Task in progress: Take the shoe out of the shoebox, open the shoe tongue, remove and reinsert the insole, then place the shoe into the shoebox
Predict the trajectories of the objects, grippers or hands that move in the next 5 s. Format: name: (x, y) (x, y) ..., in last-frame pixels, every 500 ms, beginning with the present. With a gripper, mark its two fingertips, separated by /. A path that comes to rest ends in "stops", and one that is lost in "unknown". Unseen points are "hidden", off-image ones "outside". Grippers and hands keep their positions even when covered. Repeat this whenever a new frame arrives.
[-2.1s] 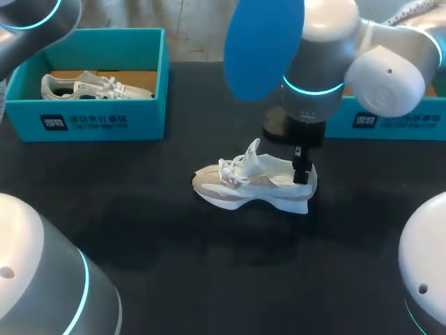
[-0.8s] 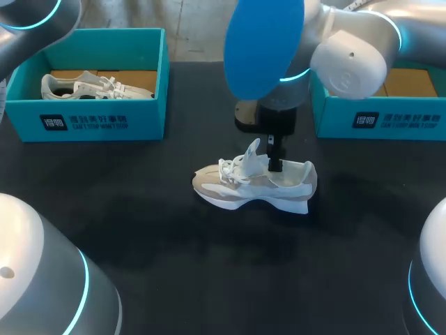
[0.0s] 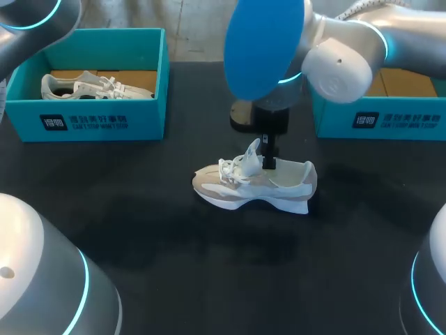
white and beige sneaker: (256, 181) (256, 181) (256, 181) (255, 178) (254, 171) (254, 172) (249, 163) (251, 166) (249, 175) stops
robot's right gripper: (270, 168)/(271, 138) (267, 173)/(269, 150) (268, 163)/(268, 161) (269, 161)/(269, 160) (269, 155)/(270, 154) (268, 162)/(269, 161) (262, 158)/(264, 158) (263, 161)/(265, 161) (264, 173)/(266, 173) (260, 175)/(261, 175) (259, 171)/(260, 171)

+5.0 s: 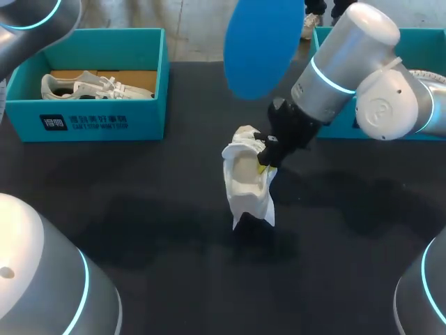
black and blue insole: (264, 36) (264, 36) (264, 36) (264, 36) (264, 36) (264, 36) (264, 36) (264, 36) (264, 36) (264, 29) (264, 19)
robot's right gripper: (259, 171)/(260, 171) (260, 175)/(262, 175) (261, 176)/(266, 177) (250, 168)/(276, 172) (263, 155)/(293, 162) (285, 137)/(309, 151) (296, 125)/(314, 144) (302, 118)/(311, 139) (309, 112)/(316, 134) stops

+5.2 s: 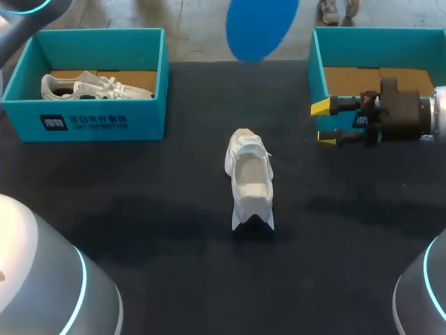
black and blue insole: (263, 15) (264, 5) (268, 1) (282, 8) (295, 15) (278, 55) (259, 93) (251, 107) (245, 120) (237, 127) (221, 134)
robot's left gripper: outside outside outside outside (297, 28)/(296, 30) (278, 74)/(277, 76) (258, 112)/(257, 113) (247, 136)/(247, 137) (241, 138)/(241, 139) (228, 152)/(228, 152) (211, 159)/(211, 159)

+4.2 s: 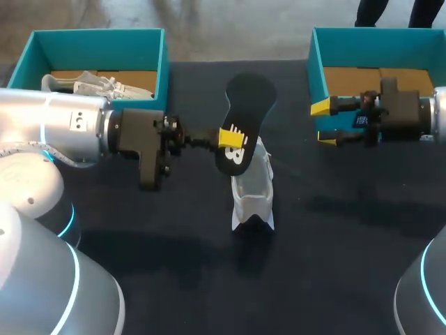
black and blue insole: (246, 122) (230, 129) (215, 137) (226, 129) (231, 129) stops
robot's left gripper: (241, 140)/(241, 141) (221, 159)/(221, 159) (209, 165)/(209, 164) (221, 155)/(221, 155) (225, 152)/(225, 152) stops
robot's right gripper: (311, 112)/(318, 135) (311, 112)/(318, 135) (311, 112)/(318, 135) (311, 112)/(318, 135) (311, 112)/(318, 135) (308, 104)/(314, 128) (285, 90)/(291, 116) (263, 86)/(268, 112) (253, 96)/(256, 111) (247, 101)/(250, 114) (241, 100)/(244, 111)

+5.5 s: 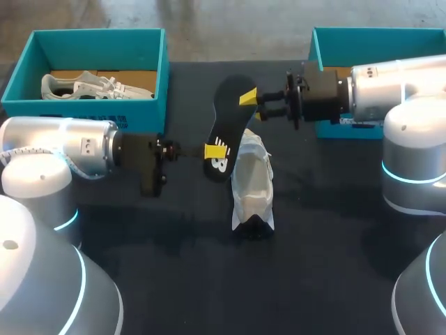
black and blue insole: (231, 127) (230, 124) (230, 123) (233, 126) (240, 132) (234, 137) (229, 143) stops
robot's left gripper: (225, 152)/(225, 152) (225, 152)/(225, 152) (224, 151)/(225, 151) (216, 144)/(217, 146) (188, 134)/(189, 140) (155, 95)/(149, 107) (141, 68)/(123, 79) (140, 52)/(112, 56) (146, 54)/(115, 56) (194, 48)/(150, 50) (208, 32)/(161, 36)
robot's right gripper: (240, 102)/(242, 109) (240, 102)/(241, 104) (240, 102)/(240, 104) (241, 105)/(242, 107) (248, 112)/(248, 113) (246, 122)/(246, 124) (237, 127)/(237, 128) stops

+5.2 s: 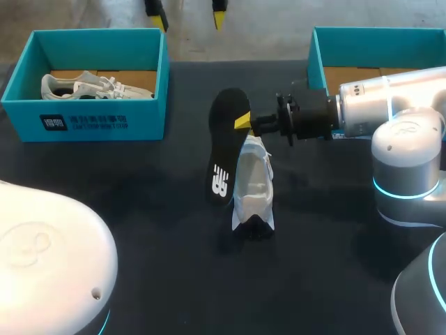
robot's left gripper: (215, 26)/(167, 30) (226, 38)/(178, 40) (207, 46)/(163, 56) (185, 49)/(150, 68) (174, 52)/(153, 72) (164, 52)/(156, 73) (160, 51)/(155, 75) (166, 70)/(166, 94) (158, 82)/(162, 104) (167, 101)/(172, 121) (176, 117)/(184, 135)

